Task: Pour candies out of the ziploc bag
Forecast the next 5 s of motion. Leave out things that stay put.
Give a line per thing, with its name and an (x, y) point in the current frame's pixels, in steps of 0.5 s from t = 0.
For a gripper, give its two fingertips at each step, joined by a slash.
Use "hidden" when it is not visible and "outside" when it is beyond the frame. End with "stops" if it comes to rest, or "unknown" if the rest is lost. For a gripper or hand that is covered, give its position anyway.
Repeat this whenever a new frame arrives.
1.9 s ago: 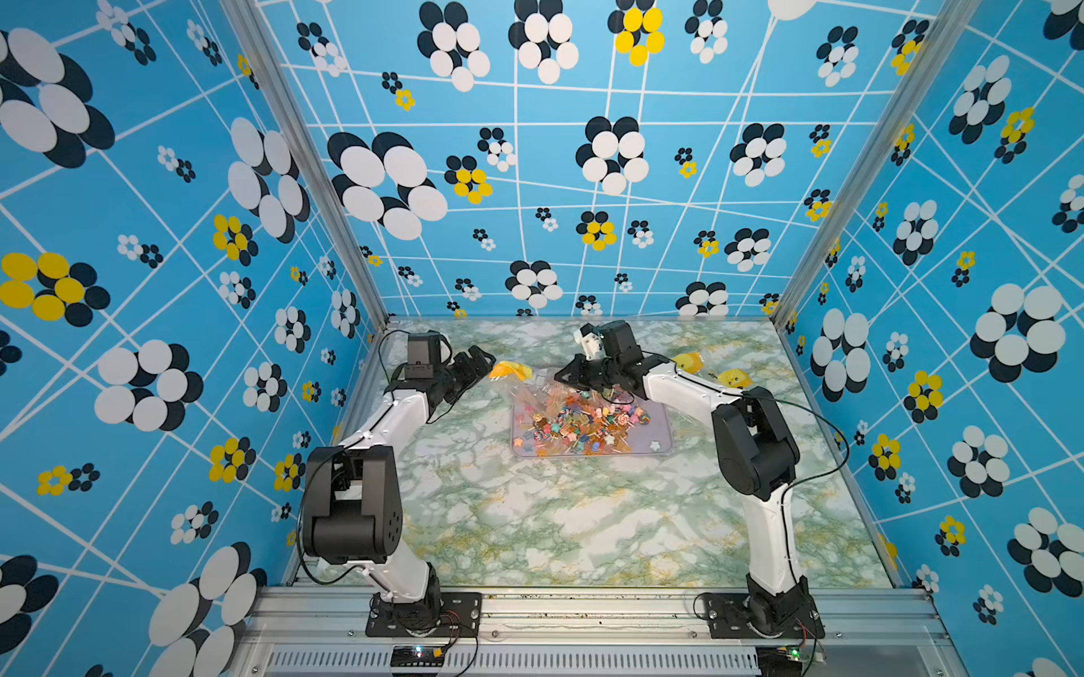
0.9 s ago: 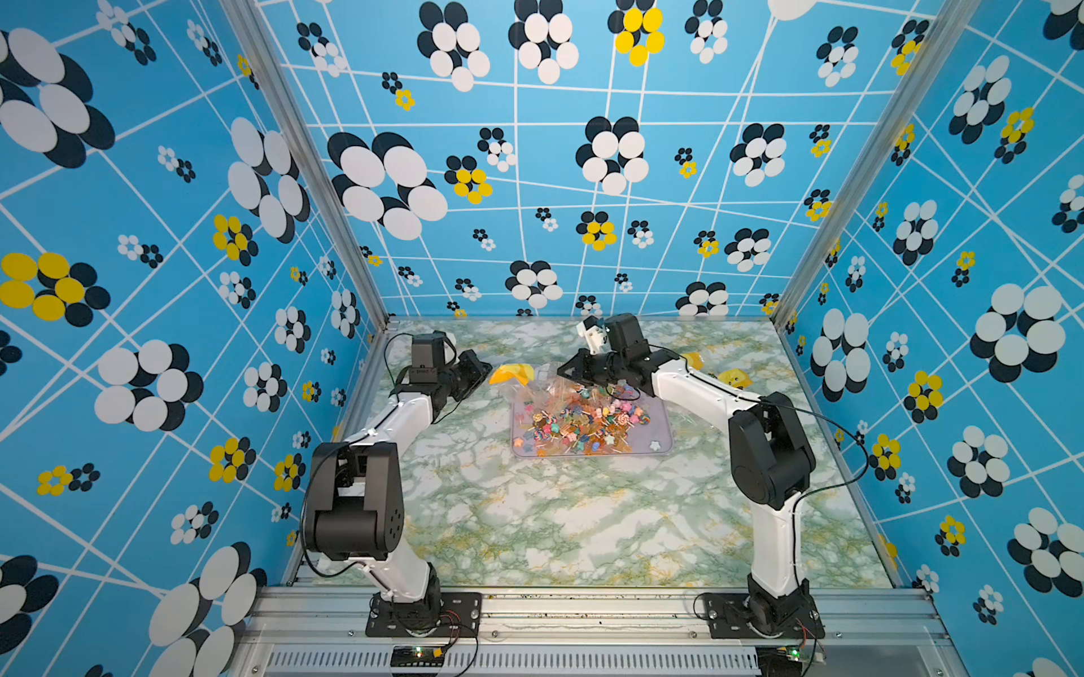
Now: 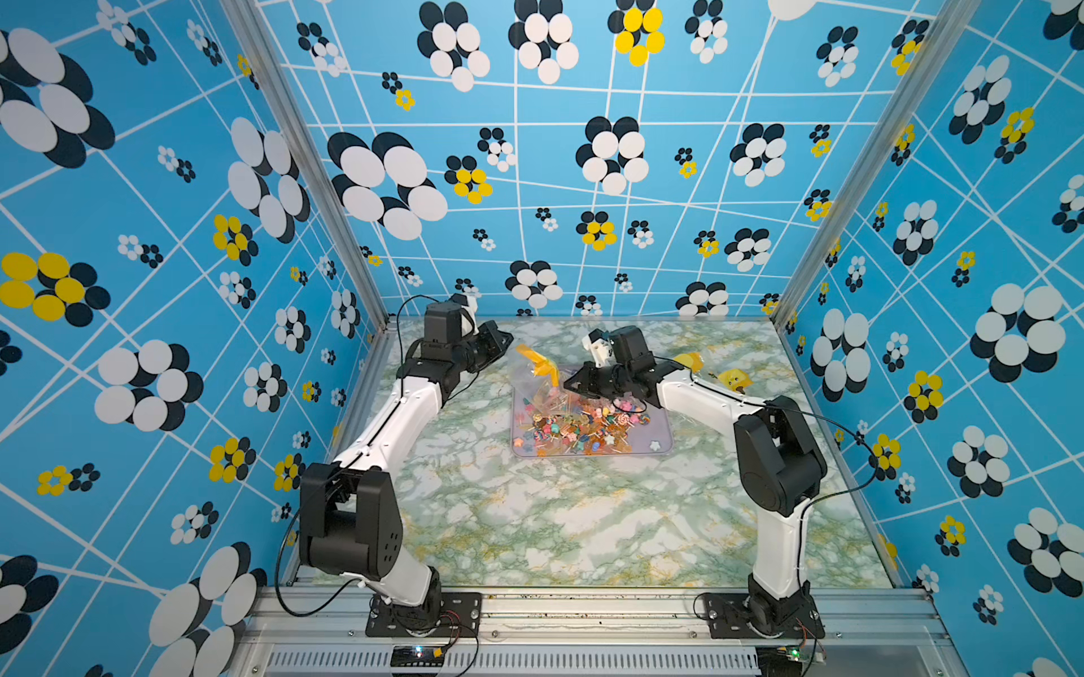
clear ziploc bag with yellow print: (542, 379) (545, 374) (549, 372) (551, 369) (564, 364) (625, 361) (693, 360) (718, 374) (715, 368) (711, 367) (701, 366)
robot's left gripper: (512, 337)/(512, 336) (514, 326)/(514, 325) (514, 325)/(515, 324) (506, 333)/(525, 321) (488, 326)/(519, 310) (480, 341)/(516, 330) (493, 353)/(528, 350) (493, 364)/(530, 364) (486, 376)/(524, 378) (478, 387)/(518, 388) (460, 402)/(502, 401)
robot's right gripper: (564, 385)/(565, 385) (565, 380)/(566, 380) (573, 374)/(574, 374) (582, 373)/(582, 373) (597, 363)/(598, 363) (655, 337)/(655, 337) (751, 371)/(751, 372) (755, 409)/(756, 409) (745, 382)/(762, 395) (737, 357)/(756, 371) (662, 388)/(678, 397)

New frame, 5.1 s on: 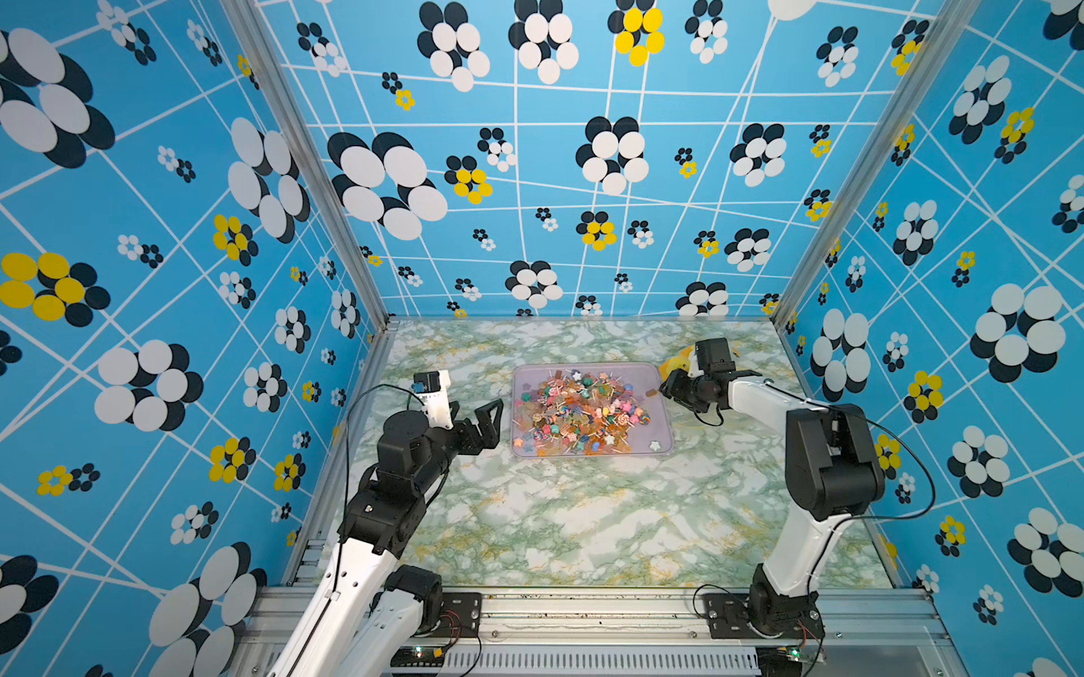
clear ziploc bag with yellow print: (700, 366) (708, 360) (719, 359) stops
robot's left gripper: (459, 404)/(501, 402) (451, 419)/(493, 417) (421, 428)/(468, 421) (416, 436)/(464, 430) (419, 451)/(465, 449) (422, 438)/(467, 436) (417, 430)/(462, 425) (416, 422)/(461, 416) (417, 425)/(461, 418) (425, 421)/(469, 417) (432, 419)/(475, 418)
robot's right gripper: (661, 388)/(677, 397) (682, 374)/(699, 384) (705, 370)/(725, 380) (740, 441)/(770, 449) (740, 452)/(777, 460) (729, 439)/(775, 449) (731, 433)/(776, 445) (722, 423)/(766, 432) (709, 418)/(752, 422) stops

